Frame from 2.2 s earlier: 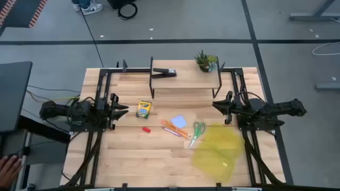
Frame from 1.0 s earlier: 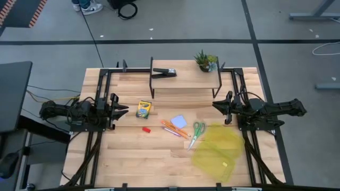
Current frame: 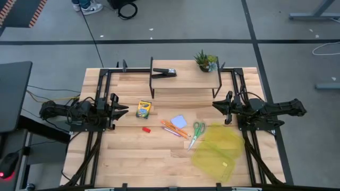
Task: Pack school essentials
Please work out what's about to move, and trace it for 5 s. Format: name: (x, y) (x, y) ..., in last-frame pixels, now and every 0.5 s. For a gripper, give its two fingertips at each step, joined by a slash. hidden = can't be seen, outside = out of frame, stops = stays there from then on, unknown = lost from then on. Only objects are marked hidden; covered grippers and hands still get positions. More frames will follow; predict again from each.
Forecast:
robot's left gripper: (129, 108)/(129, 111) (129, 106)/(129, 108) (128, 97)/(128, 99) (121, 90)/(121, 90) (131, 91)/(131, 92) (152, 101)/(153, 103) (161, 116)/(162, 118) (139, 113)/(142, 114) (136, 109)/(143, 110) (136, 105)/(147, 109) (140, 107)/(151, 112)
robot's right gripper: (212, 104)/(212, 103) (212, 104)/(212, 102) (212, 104)/(212, 103) (214, 101)/(214, 100) (217, 96)/(217, 95) (216, 94)/(216, 94) (213, 96)/(213, 96) stops

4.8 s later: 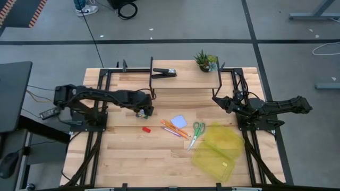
robot's left gripper: (138, 107)/(149, 111) (139, 107)/(150, 112) (136, 110)/(147, 114) (139, 109)/(151, 113) (139, 110)/(150, 114) (137, 111)/(148, 115) (133, 111)/(144, 115) (134, 109)/(146, 112) (136, 110)/(148, 113) (138, 110)/(148, 112) (139, 112)/(148, 114)

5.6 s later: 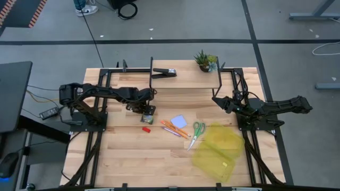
yellow crayon box: (148, 115) (151, 113) (159, 112) (170, 112) (185, 118) (200, 132) (210, 148) (210, 152) (211, 157) stops
robot's left gripper: (144, 114)/(149, 115) (147, 111)/(150, 113) (151, 110)/(154, 111) (168, 109)/(169, 111) (179, 115)/(180, 117) (201, 128)/(201, 131) (209, 144)/(209, 148) (210, 148)/(209, 152) (210, 152)/(208, 156) (207, 153)/(205, 157) (205, 150)/(203, 154)
robot's right gripper: (212, 98)/(212, 97) (212, 98)/(212, 97) (212, 98)/(212, 97) (212, 98)/(211, 98) (211, 104)/(211, 104) (222, 99)/(223, 98) (230, 92)/(230, 91) (230, 91)/(231, 90) (227, 91)/(228, 91) stops

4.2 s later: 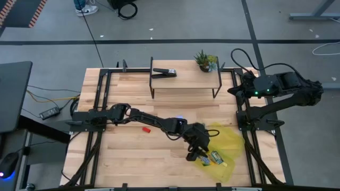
yellow crayon box: (211, 159) (206, 159) (210, 157) (214, 154) (212, 157) (206, 156) (203, 156) (203, 157) (201, 156) stops
robot's left gripper: (209, 153)/(207, 157) (205, 152)/(203, 156) (207, 149)/(205, 153) (211, 148)/(210, 152) (208, 153)/(208, 158) (207, 150)/(206, 154) (204, 152)/(201, 156) (201, 151)/(199, 155) (197, 151)/(195, 155) (195, 153)/(192, 157) (195, 152)/(191, 156)

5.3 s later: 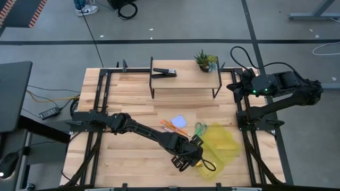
robot's left gripper: (196, 151)/(190, 156) (197, 153)/(191, 158) (198, 150)/(194, 155) (198, 155)/(193, 159) (199, 154)/(192, 159) (204, 142)/(201, 148) (196, 147)/(195, 151) (193, 140)/(192, 141) (185, 135)/(185, 135) (184, 133)/(183, 134) (185, 132)/(182, 137)
robot's right gripper: (226, 87)/(227, 86) (227, 87)/(227, 86) (227, 87)/(227, 86) (227, 87)/(228, 86) (227, 87)/(228, 86) (227, 87)/(228, 86) (223, 94)/(224, 93) (221, 98)/(222, 97) (217, 115)/(218, 114) (221, 116)/(221, 115) (228, 104)/(228, 103)

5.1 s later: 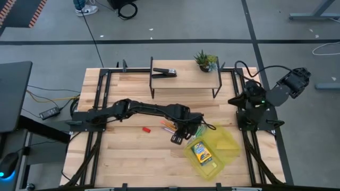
orange pencil: (177, 128) (177, 128) (177, 128) (177, 128) (177, 128) (177, 127) hidden (202, 167) (200, 166) (197, 166) (194, 166)
robot's left gripper: (185, 131)/(183, 136) (185, 129)/(183, 133) (185, 131)/(184, 134) (185, 131)/(183, 133) (184, 132)/(184, 132) (184, 129)/(184, 130) (197, 149)/(197, 151) (209, 169)/(208, 170) (209, 169)/(209, 170) (204, 164)/(204, 165) (202, 164)/(199, 167)
robot's right gripper: (228, 103)/(228, 102) (228, 101)/(228, 100) (228, 100)/(228, 99) (228, 100)/(228, 99) (228, 100)/(228, 99) (229, 97)/(229, 96) (231, 87)/(231, 86) stops

